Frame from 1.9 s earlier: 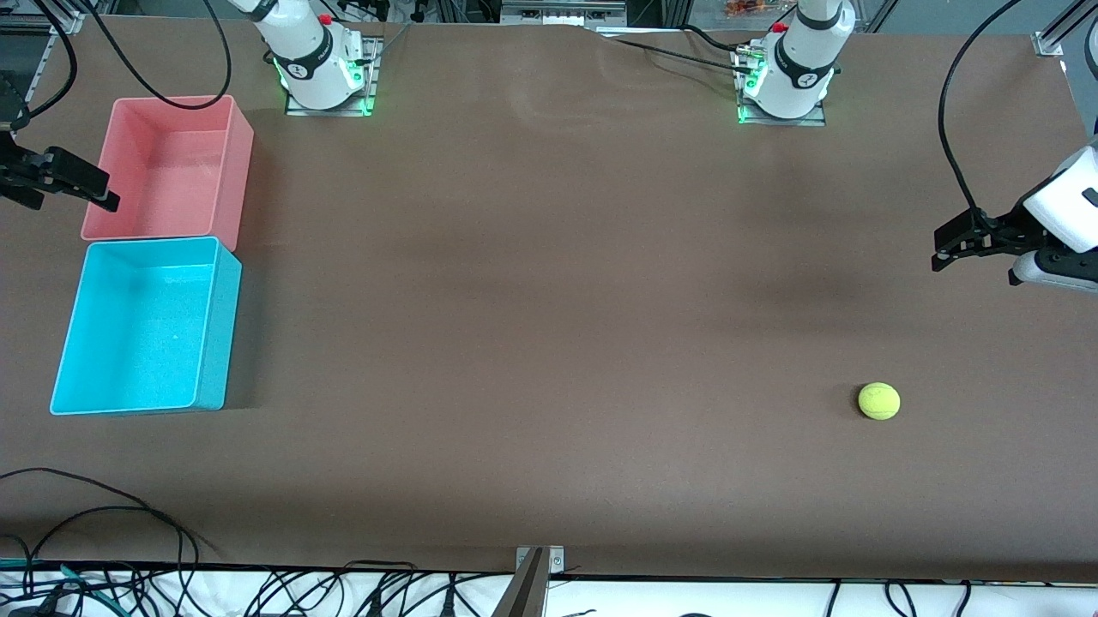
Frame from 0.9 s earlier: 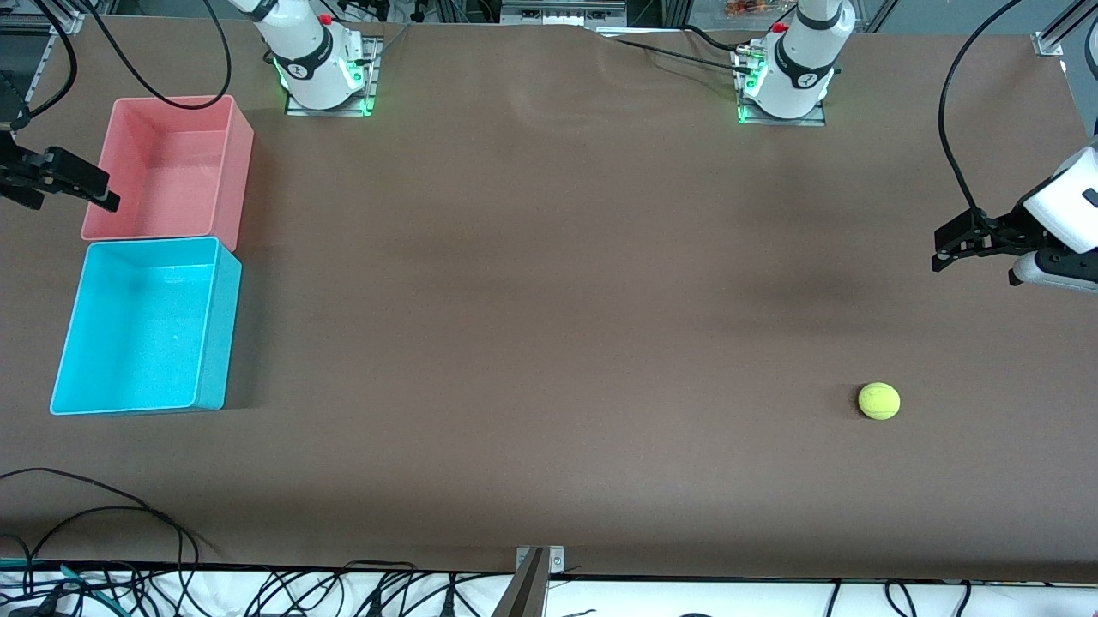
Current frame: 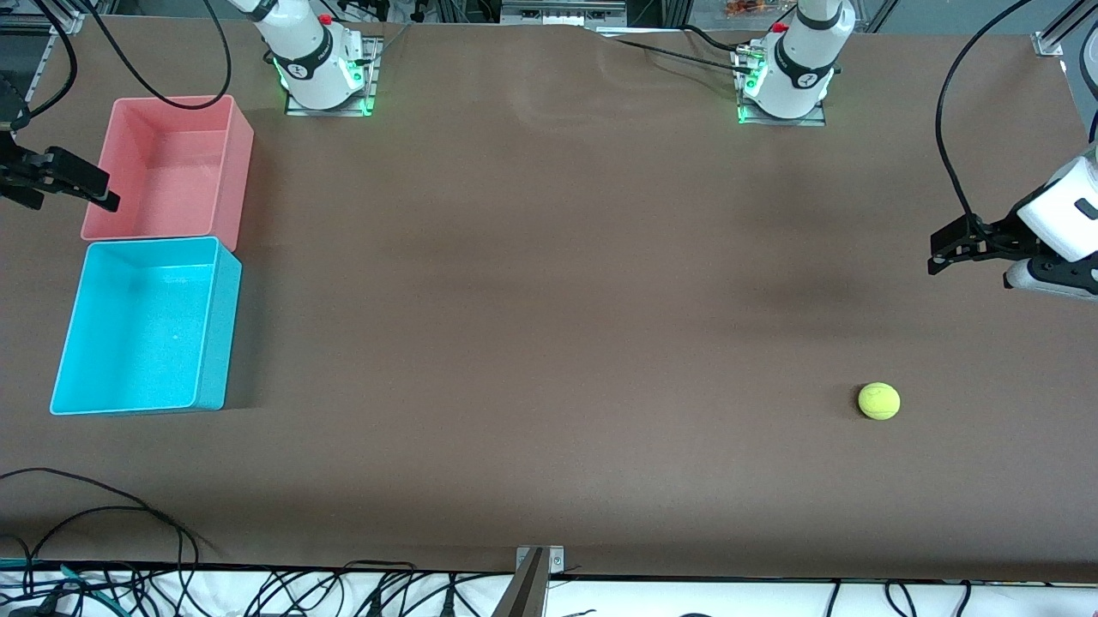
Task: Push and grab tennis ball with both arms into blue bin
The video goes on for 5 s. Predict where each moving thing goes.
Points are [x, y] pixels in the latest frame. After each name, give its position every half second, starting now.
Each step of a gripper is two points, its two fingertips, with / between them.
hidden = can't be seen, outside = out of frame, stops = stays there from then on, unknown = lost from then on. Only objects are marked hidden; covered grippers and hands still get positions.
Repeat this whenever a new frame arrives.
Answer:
robot's left gripper: [933, 267]/[1003, 280] [934, 267]/[1003, 280] [936, 264]/[1004, 277] [941, 264]/[1010, 276] [942, 264]/[1010, 276] [941, 264]/[1010, 276] [940, 261]/[981, 268] [977, 281]/[985, 283] [1001, 301]/[1002, 301] [987, 320]/[987, 321] [965, 337]/[965, 337]

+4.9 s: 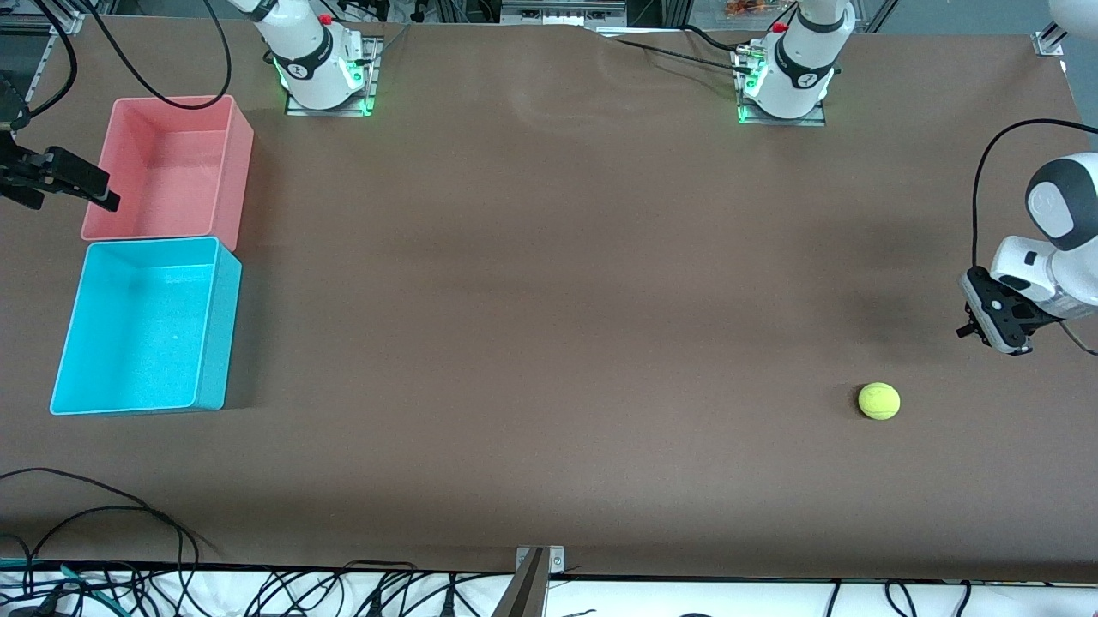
yellow tennis ball: [878, 401] [878, 401] [878, 401] [878, 401] [878, 401] [878, 401] [869, 400] [813, 399] [701, 398] [593, 399] [501, 404]
robot's left gripper: [964, 334]/[964, 334] [951, 353]/[951, 353] [947, 380]/[947, 381] [947, 399]/[947, 399] [938, 407]/[938, 408] [925, 413]/[925, 413] [912, 412]/[912, 412] [840, 410]/[840, 411] [740, 398]/[740, 399] [763, 392]/[763, 392] [815, 371]/[827, 381]
robot's right gripper: [43, 203]/[113, 204] [43, 203]/[113, 204] [43, 203]/[113, 204] [43, 203]/[113, 204] [43, 202]/[113, 204] [43, 202]/[113, 204] [43, 203]/[113, 204] [44, 203]/[114, 204] [44, 203]/[114, 204] [63, 213]/[131, 213] [131, 282]/[195, 278]

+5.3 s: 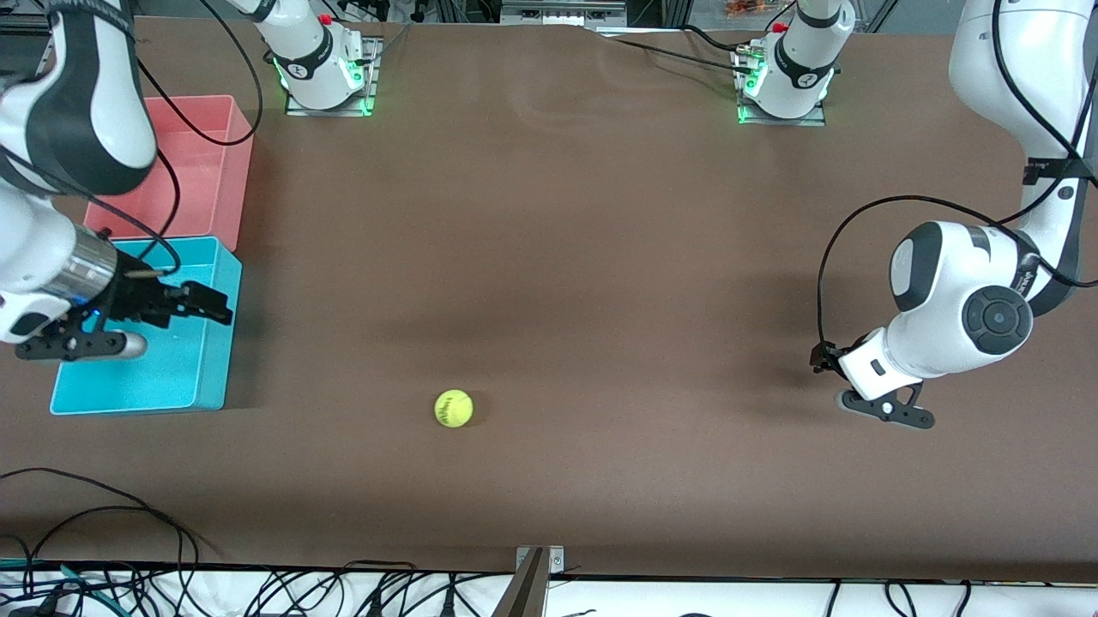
yellow tennis ball: [453, 408] [399, 417] [346, 427] [309, 434] hidden [301, 412] [296, 408] [292, 408] [291, 408] [280, 410] [233, 380]
robot's left gripper: [818, 366]/[854, 376] [847, 364]/[903, 360] [908, 327]/[972, 318] [925, 330]/[988, 318] [909, 315]/[975, 307] [915, 260]/[986, 257] [935, 259]/[1003, 261] [933, 256]/[1003, 260] stops
robot's right gripper: [168, 321]/[225, 317] [215, 398]/[273, 388] [252, 444]/[307, 432] [279, 461]/[329, 451] [282, 461]/[332, 451] [280, 449]/[329, 439] [276, 430]/[324, 419] [267, 418]/[315, 408] [277, 418]/[312, 410] [268, 419]/[302, 412] [239, 406]/[275, 399]

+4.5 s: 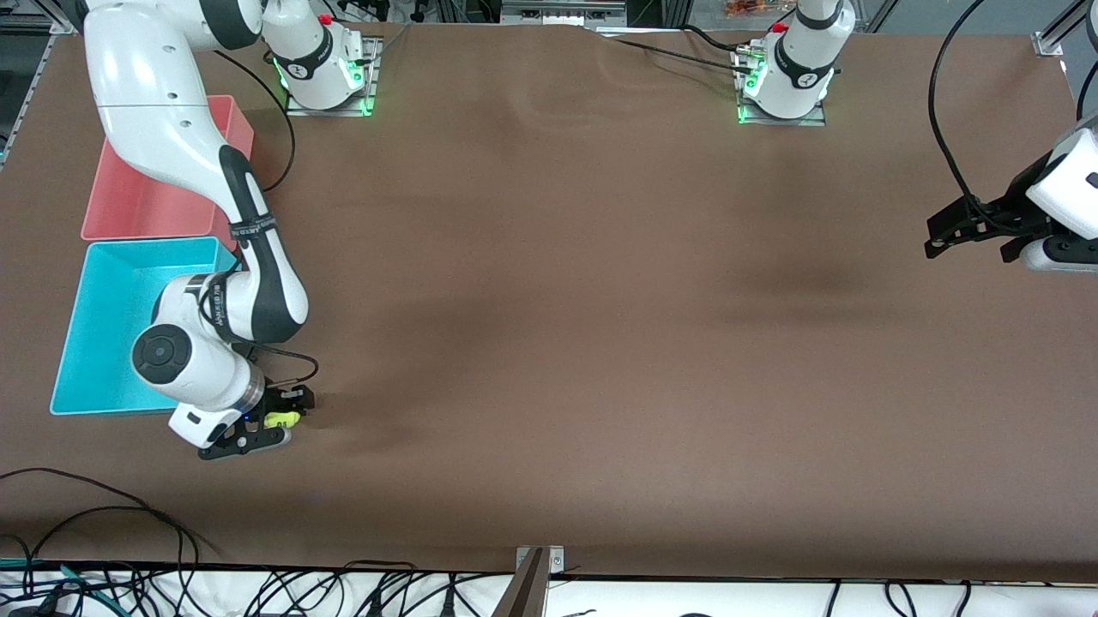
yellow tennis ball: [281, 411] [235, 381] [189, 351] [131, 312] [139, 283] [164, 267] [180, 261] [187, 267] [194, 272] stops
robot's right gripper: [269, 419]/[302, 412] [241, 408]/[277, 400] [185, 368]/[225, 362] [119, 316]/[160, 310] [131, 290]/[166, 284] [158, 270]/[187, 265] [178, 266]/[207, 260] [169, 273]/[203, 265] [131, 284]/[172, 275] [96, 289]/[152, 281] [64, 264]/[131, 257]

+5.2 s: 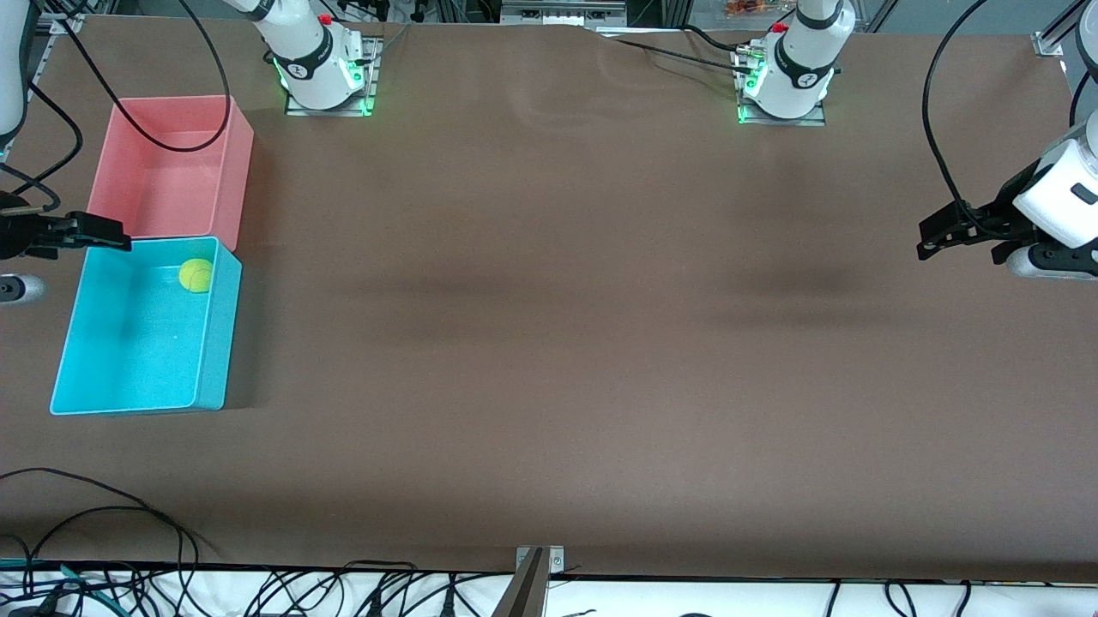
robot's right gripper: [59, 251]/[127, 244] [94, 244]/[158, 239] [112, 226]/[177, 223] [99, 217]/[167, 214] [85, 214]/[152, 211] stops

